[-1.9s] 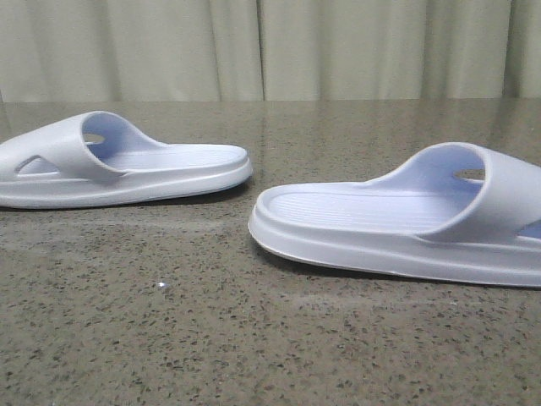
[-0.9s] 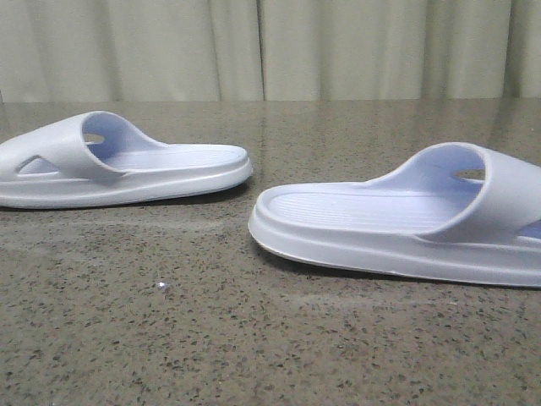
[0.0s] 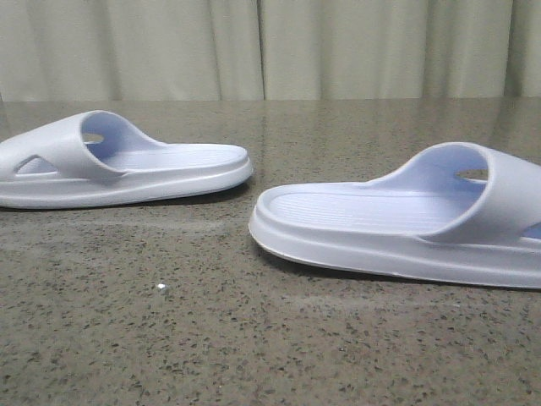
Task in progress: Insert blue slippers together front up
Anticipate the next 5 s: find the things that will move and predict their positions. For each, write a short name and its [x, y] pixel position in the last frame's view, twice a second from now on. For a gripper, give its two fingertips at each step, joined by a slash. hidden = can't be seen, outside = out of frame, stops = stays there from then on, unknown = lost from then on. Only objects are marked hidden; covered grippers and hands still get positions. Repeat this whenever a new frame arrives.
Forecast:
pale blue slipper: [418, 222] [418, 222] [418, 222] [418, 222] [414, 222] [406, 222] [404, 220] [404, 215] [405, 209] [406, 204] [407, 187]

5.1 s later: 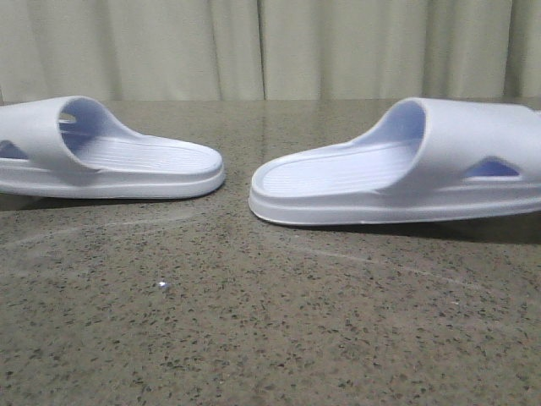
pale blue slipper: [95, 156] [111, 113] [115, 86] [119, 105] [123, 123] [121, 120] [124, 117] [129, 124] [124, 135] [123, 154] [124, 164]
pale blue slipper: [406, 169] [379, 41] [354, 68] [310, 86] [265, 104] [225, 99] [224, 97] [243, 116] [229, 119] [212, 119] [204, 118]
left gripper: outside outside outside outside [1, 52]/[0, 68] outside [1, 52]/[0, 68] [7, 52]/[2, 69] outside [5, 21]/[1, 39] outside
right gripper: outside [537, 17]/[539, 36] [489, 57]/[513, 73] [439, 77]/[465, 91] [390, 97]/[416, 110] [340, 90]/[365, 103] [338, 89]/[361, 106] [411, 49]/[422, 74] [445, 31]/[455, 57] [458, 27]/[468, 53] outside

